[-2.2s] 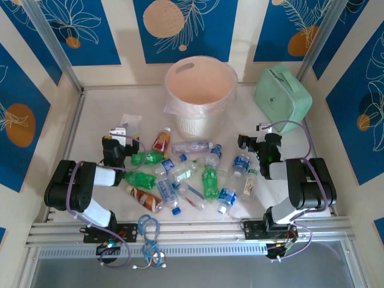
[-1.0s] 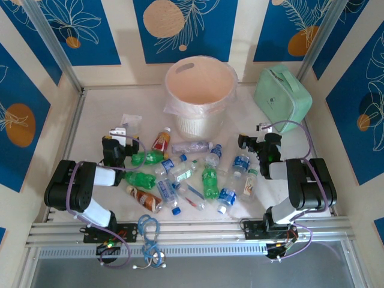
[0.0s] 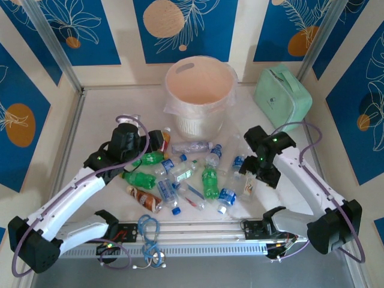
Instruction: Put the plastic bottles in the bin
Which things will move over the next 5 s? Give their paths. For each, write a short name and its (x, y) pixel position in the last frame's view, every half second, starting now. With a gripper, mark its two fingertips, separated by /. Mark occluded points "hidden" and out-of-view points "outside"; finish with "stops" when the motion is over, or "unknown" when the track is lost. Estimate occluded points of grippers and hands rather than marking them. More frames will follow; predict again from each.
small clear bottle with cream and green label: (250, 183) (251, 184) (253, 185) (246, 171) (228, 134) (210, 98) (199, 76) hidden hidden hidden hidden
robot's left gripper: (142, 138)/(159, 134) (142, 138)/(161, 133) (145, 139)/(163, 134) (147, 134)/(165, 130) (184, 127)/(199, 133) (161, 125)/(182, 126) (135, 139)/(156, 131) (121, 163)/(141, 152) (118, 194)/(128, 184) (124, 198)/(134, 188) (127, 202)/(136, 191)
robot's right gripper: (248, 175)/(268, 183) (244, 183)/(261, 191) (247, 184)/(259, 191) (250, 172)/(261, 179) (227, 122)/(237, 128) (196, 74)/(206, 79) (196, 85)/(207, 88) (193, 78)/(214, 82) (181, 123)/(204, 117) (181, 151)/(203, 144) (179, 149)/(201, 143)

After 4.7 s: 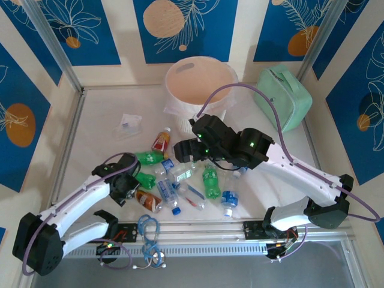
brown coffee bottle: (145, 199) (145, 197) (145, 181) (145, 164) (177, 90) (194, 78) (191, 100) hidden hidden hidden hidden
robot's left gripper: (125, 199)/(135, 188) (128, 201)/(136, 191) (128, 198)/(133, 192) (131, 154)/(136, 149) (157, 69)/(162, 64) (182, 64)/(186, 59) (182, 71)/(193, 62) (175, 64)/(189, 57) (162, 119)/(174, 117) (153, 128)/(164, 126) (150, 133)/(161, 130)
robot's right gripper: (180, 149)/(201, 143) (179, 149)/(201, 143) (180, 148)/(202, 143) (180, 145)/(199, 142) (215, 141)/(235, 146) (230, 158)/(250, 166) (238, 170)/(258, 180) (234, 183)/(254, 192) (236, 167)/(251, 175) (231, 147)/(241, 154) (226, 143)/(240, 151)

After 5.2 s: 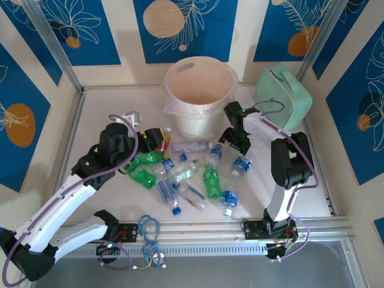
clear square bottle with white cap: (229, 154) (229, 155) (234, 151) (233, 139) (225, 127) (219, 125) (216, 116) (208, 80) (201, 68) (197, 96) hidden
white bin with plastic liner: (200, 96) (200, 96) (199, 95) (199, 95) (199, 95) (199, 95) (199, 95) (199, 95) (199, 96) (198, 97) (192, 102)
small bottle with blue label and blue cap: (214, 157) (215, 156) (217, 157) (221, 158) stops
robot's left gripper: (150, 134)/(161, 131) (150, 136)/(161, 133) (150, 136)/(164, 132) (178, 125)/(192, 126) (208, 139)/(222, 150) (209, 140)/(218, 147) (205, 137)/(215, 143) (197, 86)/(210, 90) (193, 80)/(205, 82) (184, 91)/(196, 94) (180, 100)/(192, 103)
robot's right gripper: (226, 145)/(240, 152) (228, 147)/(239, 153) (234, 141)/(244, 146) (244, 131)/(254, 138) (221, 120)/(230, 127) (216, 119)/(225, 125) (222, 116)/(235, 126) (247, 134)/(259, 148) (239, 151)/(252, 164) (243, 153)/(256, 167) (246, 154)/(258, 168)

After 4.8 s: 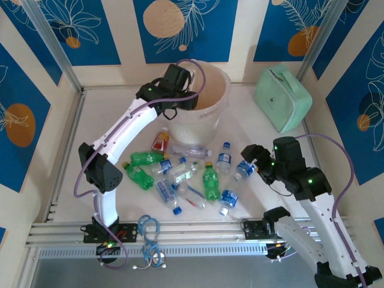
orange tea bottle with red label: (160, 142) (158, 141) (158, 140) (158, 140) (158, 140) (158, 140) (158, 140) (157, 140) (156, 140) (152, 137) (139, 131)
robot's left gripper: (182, 97)/(193, 100) (182, 103)/(194, 106) (180, 95)/(200, 100) (159, 89)/(181, 92) (118, 134)/(138, 129) (138, 143)/(154, 139) (144, 140)/(159, 138) (147, 143)/(160, 141) (148, 144)/(160, 142) (146, 143)/(157, 141) (134, 138)/(145, 135)
robot's right gripper: (245, 154)/(257, 167) (246, 154)/(259, 168) (247, 154)/(260, 168) (249, 155)/(262, 169) (249, 158)/(266, 172) (247, 164)/(263, 178) (245, 164)/(261, 178) (244, 165)/(260, 180) (245, 165)/(261, 180) (247, 165)/(262, 180) (248, 164)/(263, 179)

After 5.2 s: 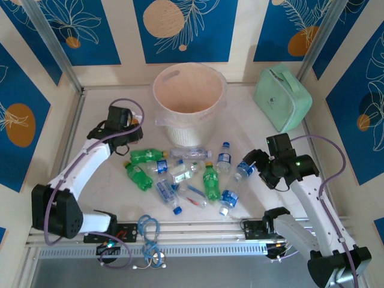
orange tea bottle with red label: (134, 128) (125, 84) (152, 84) (183, 87) (194, 108) (187, 108) stops
water bottle with blue label and white cap: (247, 167) (247, 167) (247, 167) (247, 167) (247, 167) (247, 167) (247, 166) (248, 164) (245, 154) (229, 137) (212, 120)
robot's left gripper: (125, 134)/(137, 131) (116, 92)/(129, 89) (167, 86)/(179, 87) (175, 93)/(187, 94) (170, 90)/(188, 91) (160, 111)/(175, 113) (168, 124)/(181, 126) (170, 125)/(182, 126) (172, 124)/(184, 125) (186, 134)/(197, 139) (181, 135)/(192, 142)
robot's right gripper: (249, 162)/(264, 178) (249, 160)/(263, 175) (244, 160)/(259, 175) (242, 162)/(258, 176) (250, 162)/(267, 176) (250, 151)/(266, 165) (247, 152)/(261, 164) (250, 154)/(261, 163) (254, 142)/(265, 151) (235, 114)/(246, 121) (217, 96)/(228, 103)

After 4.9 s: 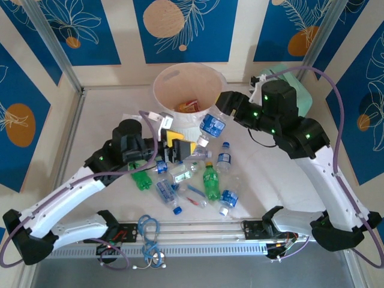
water bottle with blue label and white cap: (214, 123) (205, 97) (200, 79) (183, 100) (181, 105) (181, 105) (181, 105) hidden hidden hidden hidden
green soda bottle with yellow cap: (140, 175) (140, 175) (140, 175) (140, 175) (140, 175) (140, 174) (140, 174) (146, 146) (152, 118) (159, 96) (168, 93)
robot's left gripper: (184, 137)/(195, 144) (157, 135)/(174, 136) (125, 144)/(145, 137) (121, 162)/(137, 152) (127, 178)/(140, 168) (130, 177)/(142, 167) (132, 177)/(143, 168) (129, 176)/(138, 167) (131, 121)/(138, 113) (157, 95)/(158, 88) (171, 94)/(169, 87)
robot's right gripper: (219, 99)/(230, 106) (209, 74)/(221, 81) (204, 58)/(216, 66) (192, 65)/(211, 73) (199, 107)/(219, 109) (192, 141)/(213, 141) (188, 146)/(209, 146) (185, 148)/(206, 147) (163, 139)/(183, 137) (173, 114)/(190, 119) (168, 110)/(183, 116)

